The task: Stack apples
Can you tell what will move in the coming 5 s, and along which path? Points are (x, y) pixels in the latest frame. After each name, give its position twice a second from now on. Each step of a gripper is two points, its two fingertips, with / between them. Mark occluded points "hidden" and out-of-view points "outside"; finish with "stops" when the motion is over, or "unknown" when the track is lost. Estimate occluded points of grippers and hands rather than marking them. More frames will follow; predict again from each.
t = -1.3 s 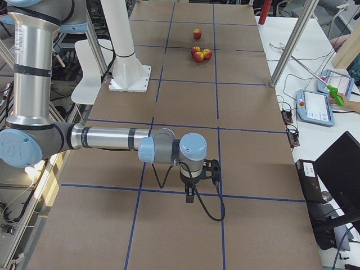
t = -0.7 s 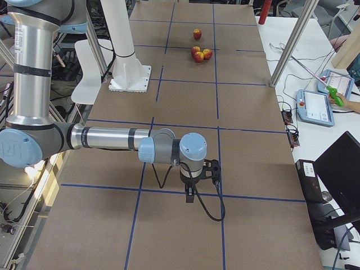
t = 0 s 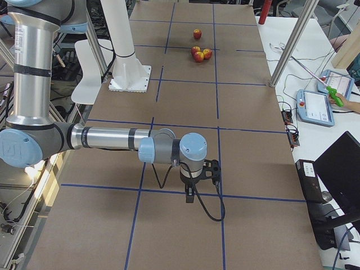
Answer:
red-yellow apple: (197, 34) (197, 34) (197, 34) (197, 34) (198, 34) (199, 34) (200, 41) (200, 45) stops
right gripper: outside outside (200, 29)/(200, 26) (198, 34)/(198, 30) (198, 35)/(198, 32) (199, 35)/(199, 32) (200, 42)/(200, 38) (200, 46)/(200, 43) (200, 48)/(200, 44) (201, 48)/(201, 44) (202, 45)/(202, 41)

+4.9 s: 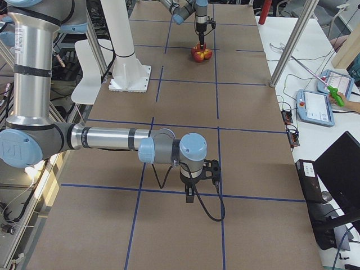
right gripper: (202, 48)/(202, 44) (203, 37)/(203, 34) (205, 26)/(205, 23) (206, 17)/(206, 13) outside outside outside outside outside outside outside

